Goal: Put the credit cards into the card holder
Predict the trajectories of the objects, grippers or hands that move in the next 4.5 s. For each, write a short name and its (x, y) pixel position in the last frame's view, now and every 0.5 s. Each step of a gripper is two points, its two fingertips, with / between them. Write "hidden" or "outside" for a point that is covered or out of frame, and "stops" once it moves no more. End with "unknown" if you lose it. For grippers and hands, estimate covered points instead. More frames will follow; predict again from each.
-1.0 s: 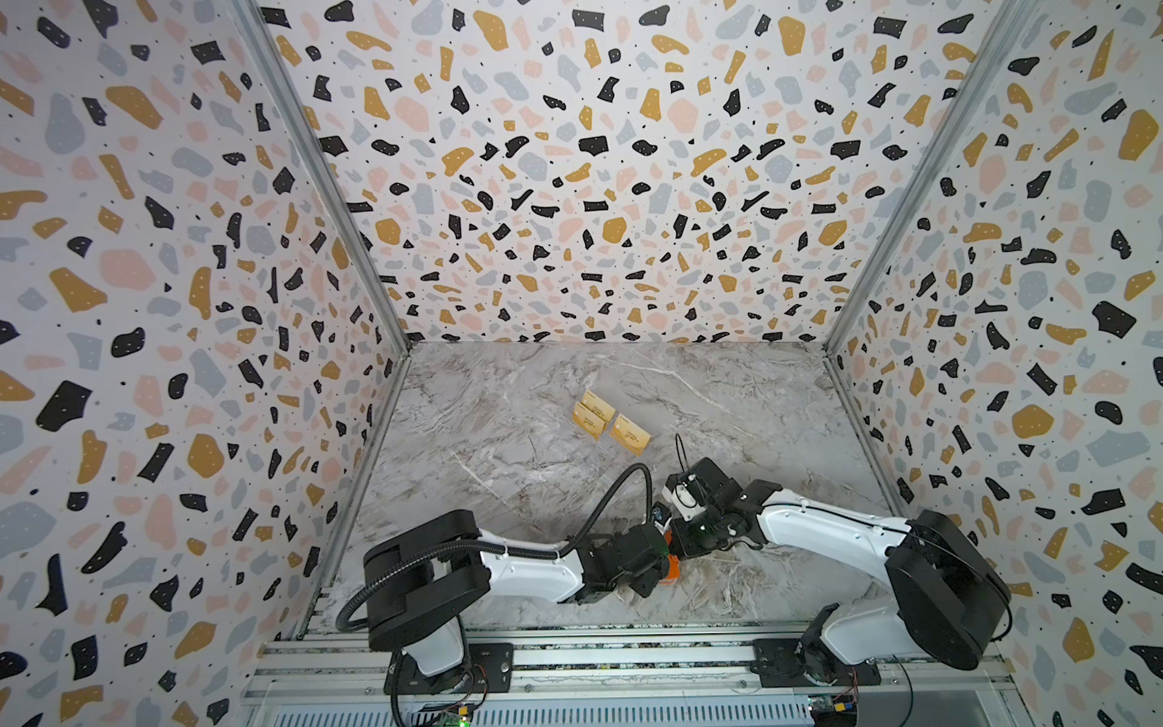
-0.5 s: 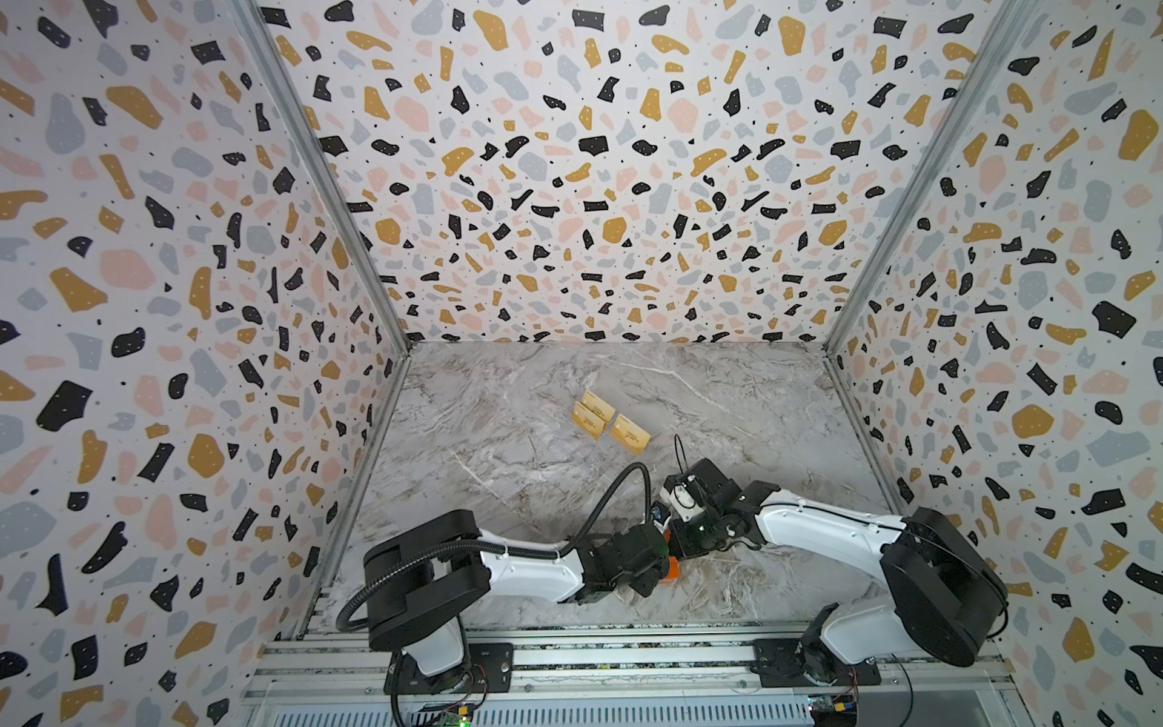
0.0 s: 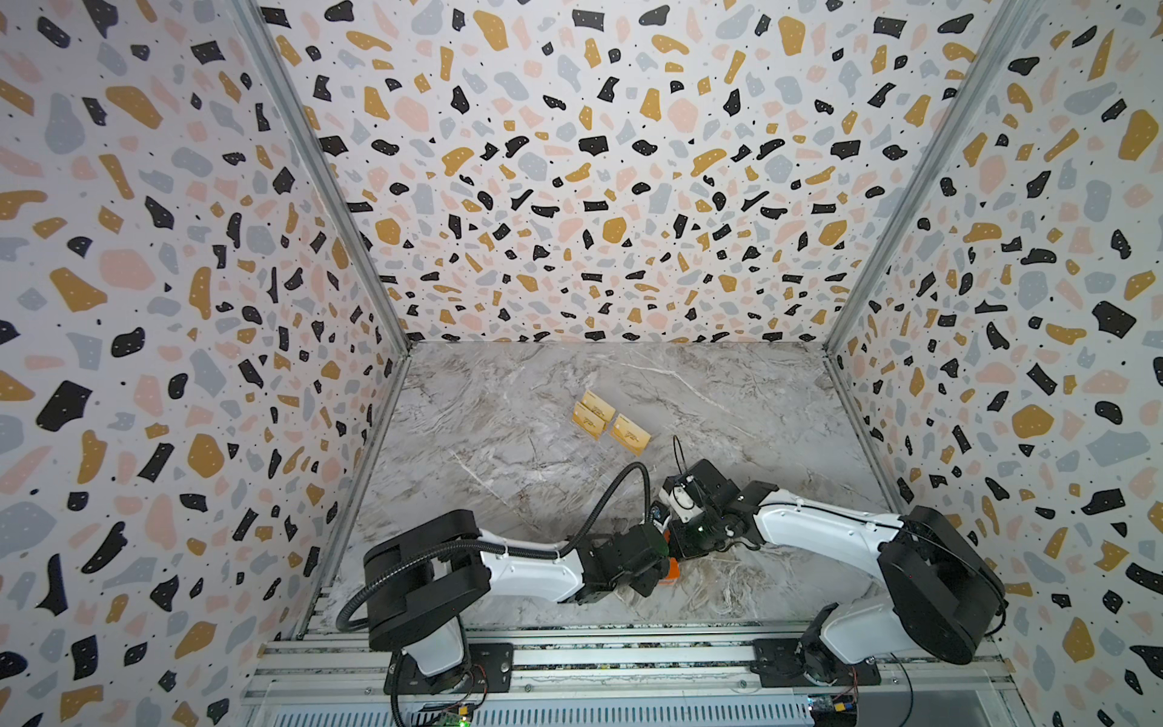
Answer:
robot's left gripper: (648, 553)/(661, 563) (648, 553)/(661, 563) (649, 553)/(661, 562) (648, 553)/(661, 562) (648, 553)/(661, 562) (648, 553)/(661, 562) (625, 537)/(645, 544) (516, 452)/(565, 442) (429, 497)/(479, 484) (422, 472)/(469, 456)
robot's right gripper: (668, 553)/(668, 553) (671, 549)/(671, 549) (669, 549)/(669, 549) (667, 549)/(667, 549) (667, 549)/(667, 549) (667, 546)/(667, 546) (663, 536)/(670, 535) (677, 457)/(715, 450) (763, 449)/(810, 451) (760, 454)/(805, 457)

